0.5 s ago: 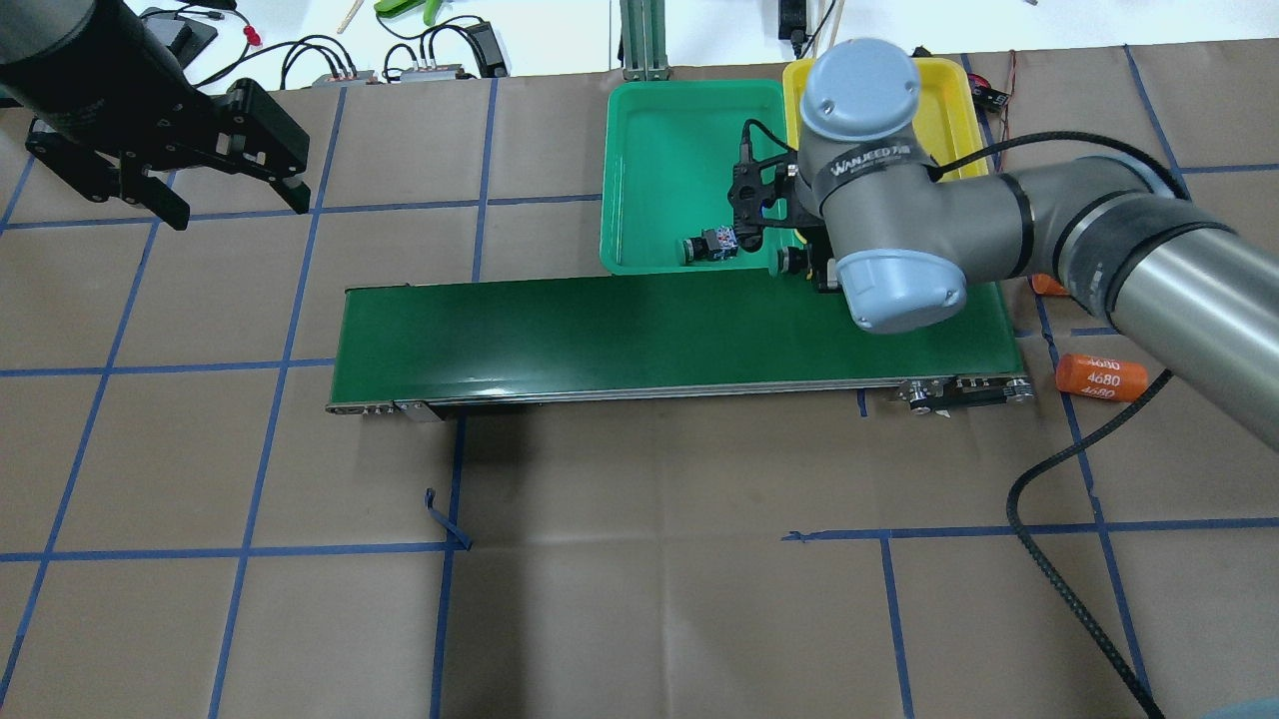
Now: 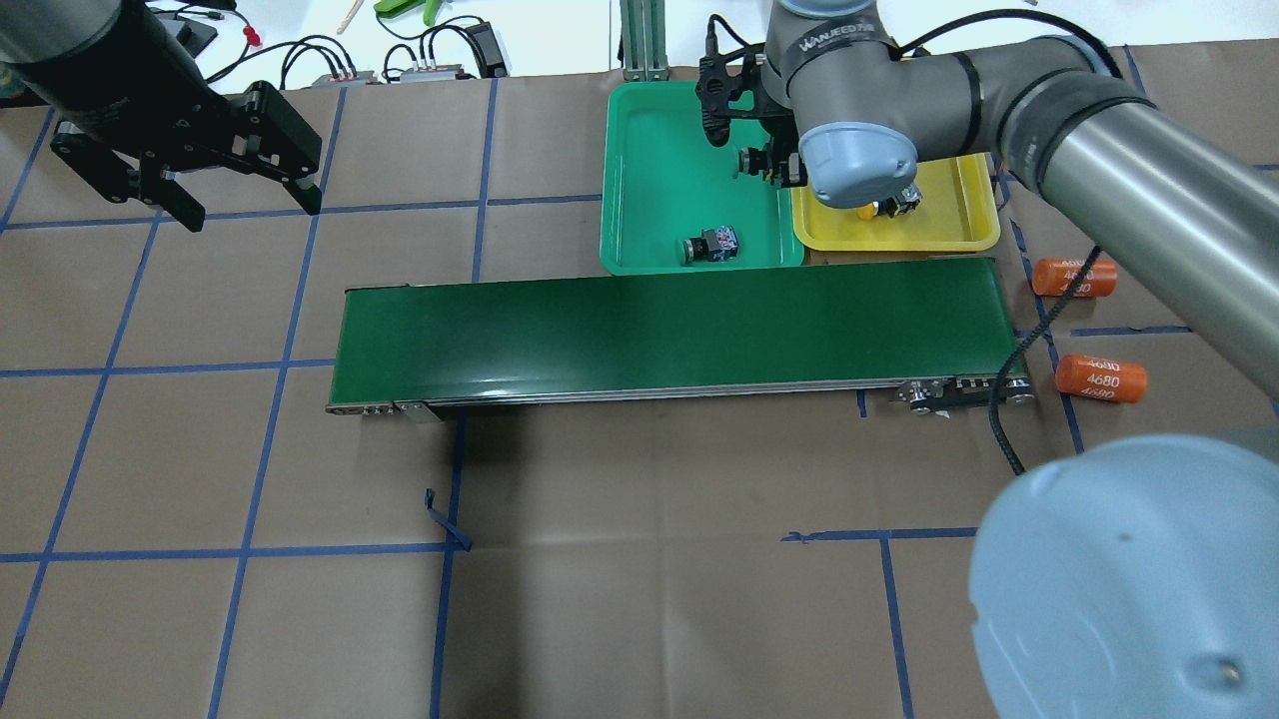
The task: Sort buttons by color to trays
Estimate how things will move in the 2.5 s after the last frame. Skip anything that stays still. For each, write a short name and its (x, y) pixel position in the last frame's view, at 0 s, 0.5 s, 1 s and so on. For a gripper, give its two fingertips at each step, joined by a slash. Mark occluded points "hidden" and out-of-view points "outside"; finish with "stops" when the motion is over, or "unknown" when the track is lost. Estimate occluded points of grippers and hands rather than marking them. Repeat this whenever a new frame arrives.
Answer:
green push button: (765, 162) (702, 193) stops
robot's left gripper: (206, 221)/(313, 206) (264, 225)/(367, 215) (276, 234)/(381, 228) stops
robot's right gripper: (780, 178)/(778, 148) (718, 183)/(716, 149) (734, 157)/(740, 87) (790, 153)/(841, 95) (853, 197)/(944, 167) (881, 208)/(990, 193)

